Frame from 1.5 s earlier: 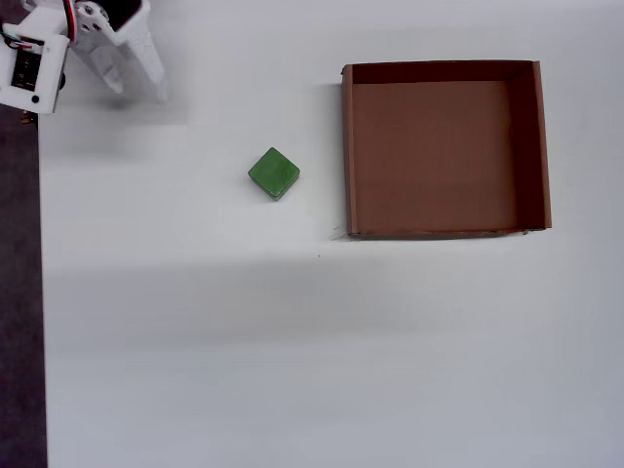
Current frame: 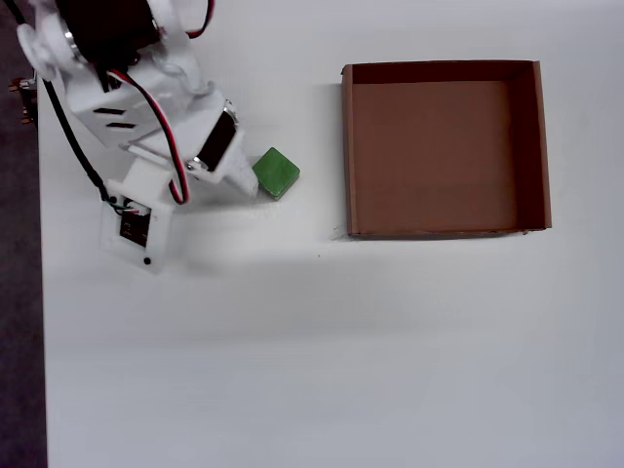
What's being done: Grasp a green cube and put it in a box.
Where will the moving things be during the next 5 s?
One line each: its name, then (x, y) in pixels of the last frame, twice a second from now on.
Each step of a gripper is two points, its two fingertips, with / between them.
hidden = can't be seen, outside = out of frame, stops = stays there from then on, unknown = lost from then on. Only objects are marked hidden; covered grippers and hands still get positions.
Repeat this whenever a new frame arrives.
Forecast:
green cube: (274, 174) (274, 174) (274, 174) (274, 174) (274, 174) (274, 174) (274, 174) (272, 173) (270, 172) (311, 150) (352, 129)
gripper: (209, 162)/(224, 176) (235, 163)/(251, 177) (246, 157)/(263, 170) (251, 169)/(277, 187) (246, 149)/(273, 168) (251, 157)/(278, 176) (250, 156)/(276, 176) (250, 157)/(265, 168) (249, 156)/(259, 163) (244, 147)/(254, 154) (292, 134)/(304, 140)

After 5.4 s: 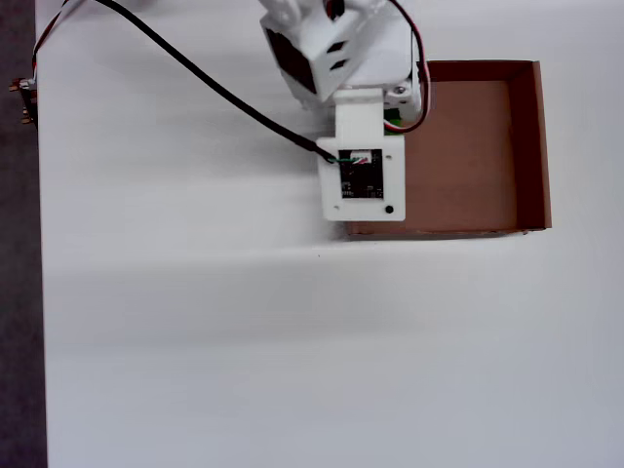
green cube: (384, 112) (396, 104) (407, 99) hidden (410, 98) stops
gripper: (350, 109)/(364, 113) (372, 86)/(386, 88) (381, 79)/(395, 81) (378, 76)/(397, 79) (247, 98)/(264, 107) (129, 85)/(138, 96) (102, 87)/(107, 99) stops

